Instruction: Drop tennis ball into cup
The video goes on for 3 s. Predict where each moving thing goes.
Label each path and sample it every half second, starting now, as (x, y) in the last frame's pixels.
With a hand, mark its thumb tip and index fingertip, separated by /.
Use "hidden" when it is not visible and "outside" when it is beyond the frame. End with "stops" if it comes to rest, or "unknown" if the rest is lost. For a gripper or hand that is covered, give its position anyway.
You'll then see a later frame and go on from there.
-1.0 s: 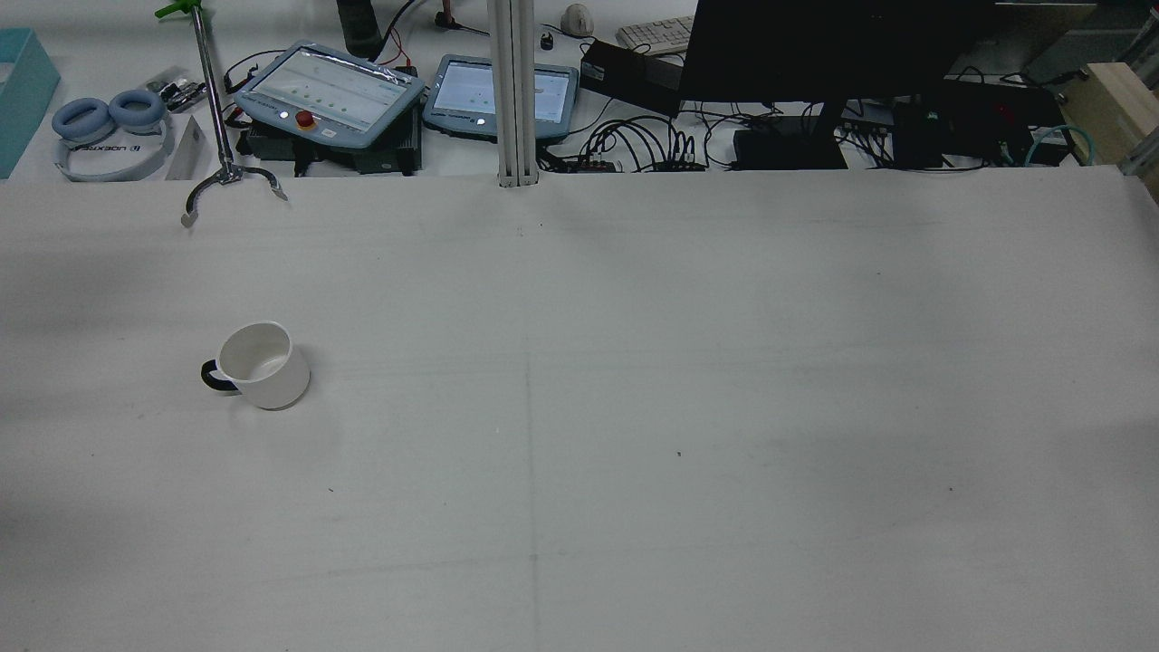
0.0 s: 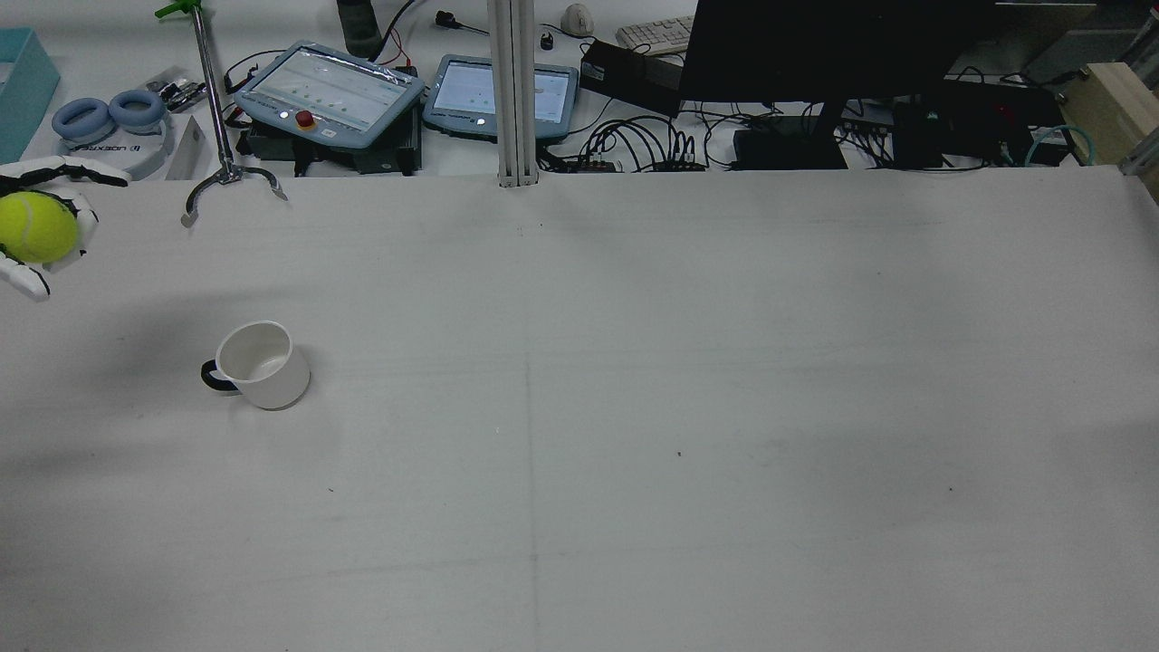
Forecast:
yellow tennis ball: (36, 226) (148, 281) (176, 292) (214, 320) (251, 348) (266, 362) (262, 364)
robot hand: (43, 295)/(129, 181) (158, 344)/(237, 243) (188, 353)/(261, 248) (226, 355)/(288, 263) (264, 356)/(315, 277) (239, 310)/(290, 250) outside

